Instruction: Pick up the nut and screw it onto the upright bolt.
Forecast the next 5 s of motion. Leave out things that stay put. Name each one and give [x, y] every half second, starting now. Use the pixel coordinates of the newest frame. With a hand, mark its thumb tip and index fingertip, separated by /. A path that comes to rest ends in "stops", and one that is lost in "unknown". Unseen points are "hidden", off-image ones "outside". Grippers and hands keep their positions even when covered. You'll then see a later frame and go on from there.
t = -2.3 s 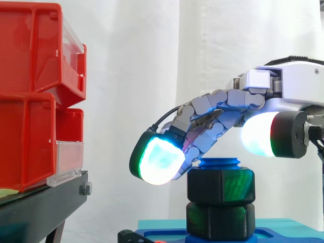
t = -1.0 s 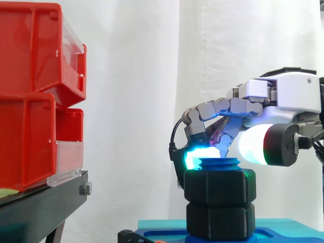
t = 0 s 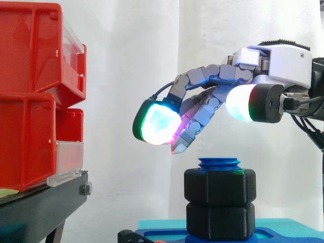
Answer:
five-fingered robot hand: [229, 103]/[162, 139] [234, 113]/[156, 156] [241, 130]/[165, 177] [246, 140]/[177, 189] [245, 147]/[200, 195] [241, 142]/[207, 182] [237, 129]/[186, 175] [238, 116]/[165, 160] [238, 122]/[162, 171] [242, 134]/[172, 181] [245, 146]/[182, 191]

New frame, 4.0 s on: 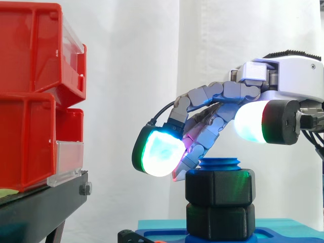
five-fingered robot hand: [238, 122]/[162, 171] [242, 134]/[172, 181] [245, 146]/[182, 191] [249, 158]/[191, 201] [250, 154]/[180, 194] [250, 146]/[170, 184] [250, 142]/[171, 180] [251, 148]/[187, 187] [253, 154]/[202, 195] [253, 156]/[211, 197] [251, 155]/[214, 196]

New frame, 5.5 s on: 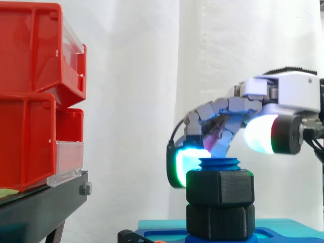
five-fingered robot hand: [247, 134]/[196, 183] [236, 105]/[167, 150] [242, 136]/[169, 184] [247, 167]/[170, 217] [249, 166]/[177, 215] [250, 165]/[181, 214] [252, 164]/[187, 212] [255, 163]/[193, 211] [255, 155]/[191, 204] [254, 138]/[177, 190] [254, 126]/[164, 179]

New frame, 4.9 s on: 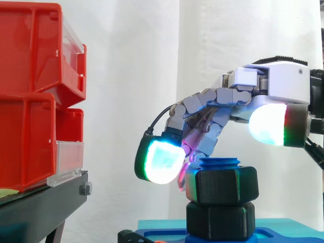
five-fingered robot hand: [252, 125]/[166, 178] [260, 131]/[158, 180] [262, 136]/[167, 185] [264, 141]/[180, 191] [258, 140]/[193, 194] [255, 141]/[205, 196] [254, 133]/[211, 187] [255, 123]/[198, 177] [251, 114]/[171, 159] [260, 130]/[154, 154] [272, 146]/[163, 176]

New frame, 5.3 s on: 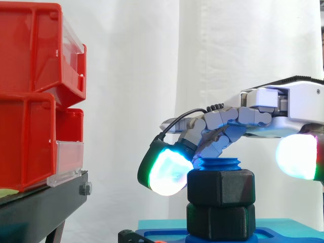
five-fingered robot hand: [279, 156]/[169, 190] [282, 159]/[173, 193] [279, 159]/[181, 195] [279, 160]/[189, 198] [276, 160]/[201, 199] [274, 158]/[207, 197] [271, 147]/[184, 188] [275, 146]/[181, 188] [283, 157]/[179, 193] [280, 156]/[182, 194] [277, 157]/[187, 197]

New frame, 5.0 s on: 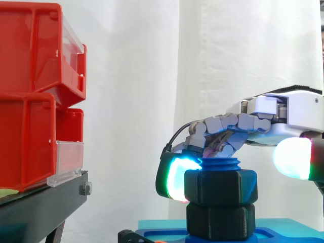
five-fingered robot hand: [277, 157]/[187, 197] [275, 157]/[188, 196] [280, 162]/[191, 203] [276, 152]/[189, 195] [273, 143]/[187, 187] [277, 126]/[195, 171] [296, 98]/[215, 140] [323, 54]/[246, 96] [323, 48]/[257, 104] [323, 24]/[249, 100] [323, 25]/[251, 102]

